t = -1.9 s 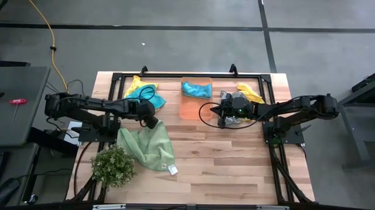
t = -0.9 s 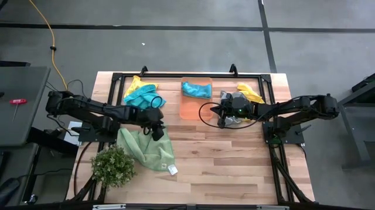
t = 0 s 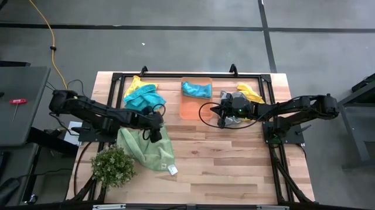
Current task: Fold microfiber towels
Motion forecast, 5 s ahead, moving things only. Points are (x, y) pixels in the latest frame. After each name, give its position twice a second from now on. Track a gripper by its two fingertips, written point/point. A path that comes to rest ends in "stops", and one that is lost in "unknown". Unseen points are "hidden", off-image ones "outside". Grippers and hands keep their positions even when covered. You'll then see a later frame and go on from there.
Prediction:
robot's left gripper: (160, 122)/(162, 127) (161, 121)/(162, 124) (160, 123)/(161, 124) (156, 118)/(159, 123) (154, 114)/(158, 120) (154, 115)/(159, 120) (153, 119)/(158, 122) (151, 114)/(156, 118) (154, 114)/(159, 118) stops

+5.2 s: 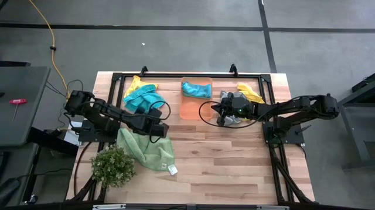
light green microfiber towel: (149, 147) (163, 139) (186, 139) (186, 137) (184, 139) (184, 139) (183, 139) (180, 139) (179, 140) (180, 140) (187, 138)
robot's left gripper: (156, 115)/(156, 115) (183, 113)/(183, 113) (191, 114)/(191, 114) (175, 121)/(175, 121) (170, 124)/(170, 124) (170, 125)/(170, 125) (169, 124)/(169, 124) (166, 122)/(166, 122) (167, 123)/(167, 123) (166, 123)/(166, 123) (168, 119)/(168, 119)
robot's right gripper: (211, 107)/(211, 107) (208, 110)/(208, 110) (207, 123)/(207, 123) (212, 140)/(212, 136) (209, 157)/(209, 150) (202, 159)/(204, 152) (203, 159)/(206, 153) (203, 159)/(207, 154) (204, 159)/(207, 155) (212, 156)/(212, 156) (223, 132)/(223, 132)

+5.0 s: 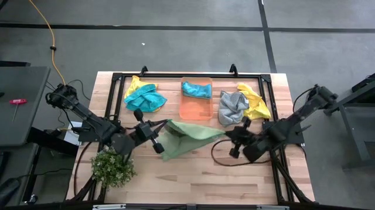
light green microfiber towel: (187, 138) (192, 130) (192, 119) (197, 112) (200, 113) (193, 115) (196, 111) (199, 113) (198, 121) (197, 130) (194, 143)
robot's left gripper: (168, 119)/(168, 119) (160, 107)/(160, 107) (153, 98)/(153, 98) (162, 95)/(162, 95) (164, 101)/(164, 101) (155, 103)/(155, 103) (156, 88)/(156, 88) (164, 84)/(164, 84) (163, 108)/(163, 108) (155, 126)/(155, 126) (160, 149)/(160, 149)
robot's right gripper: (223, 132)/(223, 132) (233, 117)/(233, 117) (240, 102)/(240, 102) (241, 93)/(241, 93) (241, 91)/(241, 91) (236, 108)/(236, 108) (242, 98)/(242, 98) (245, 90)/(245, 90) (239, 116)/(239, 116) (239, 134)/(239, 134) (238, 151)/(238, 151)

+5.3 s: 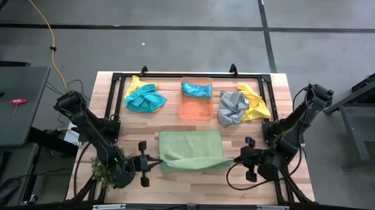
robot's left gripper: (163, 161)/(163, 161) (158, 175)/(158, 175) (160, 172)/(160, 172) (160, 151)/(160, 151) (161, 141)/(161, 141) (159, 132)/(159, 132) (158, 131)/(158, 131) (158, 130)/(158, 130) (157, 128)/(158, 129) (161, 129)/(163, 135) (162, 158)/(161, 164)
robot's right gripper: (234, 161)/(234, 161) (231, 172)/(231, 172) (230, 173)/(230, 173) (224, 164)/(224, 164) (220, 144)/(220, 144) (219, 135)/(219, 135) (221, 132)/(221, 132) (221, 132)/(221, 132) (220, 132)/(222, 127) (216, 139)/(217, 133) (215, 151)/(216, 144)

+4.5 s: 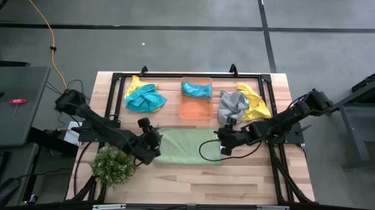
robot's left gripper: (161, 129)/(163, 135) (162, 158)/(161, 164) (160, 160)/(159, 167) (159, 159)/(159, 165) (159, 159)/(159, 165) (159, 160)/(158, 165) (159, 163)/(159, 163) (160, 156)/(160, 156) (160, 139)/(160, 139) (160, 135)/(160, 135) (160, 133)/(160, 133)
robot's right gripper: (216, 139)/(217, 133) (215, 151)/(216, 144) (216, 150)/(216, 143) (215, 160)/(214, 153) (216, 168)/(215, 162) (217, 166)/(217, 161) (218, 162)/(218, 162) (221, 162)/(221, 162) (221, 144)/(221, 144) (219, 138)/(219, 138) (218, 136)/(218, 136)

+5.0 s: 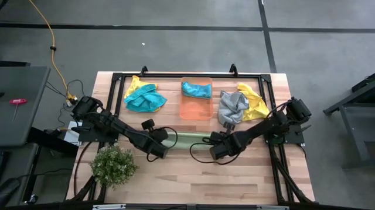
robot's left gripper: (160, 133)/(160, 133) (159, 132)/(160, 133) (159, 128)/(160, 132) (169, 139)/(169, 144) (166, 136)/(167, 140) (163, 135)/(164, 139) stops
robot's right gripper: (218, 136)/(218, 136) (217, 137)/(218, 134) (219, 138)/(220, 132) (216, 150)/(217, 144) (218, 144)/(219, 143) (218, 144)/(219, 142) (222, 144)/(223, 138) (215, 148)/(216, 142) (219, 147)/(219, 146) (224, 141)/(224, 141) (227, 146)/(227, 146)

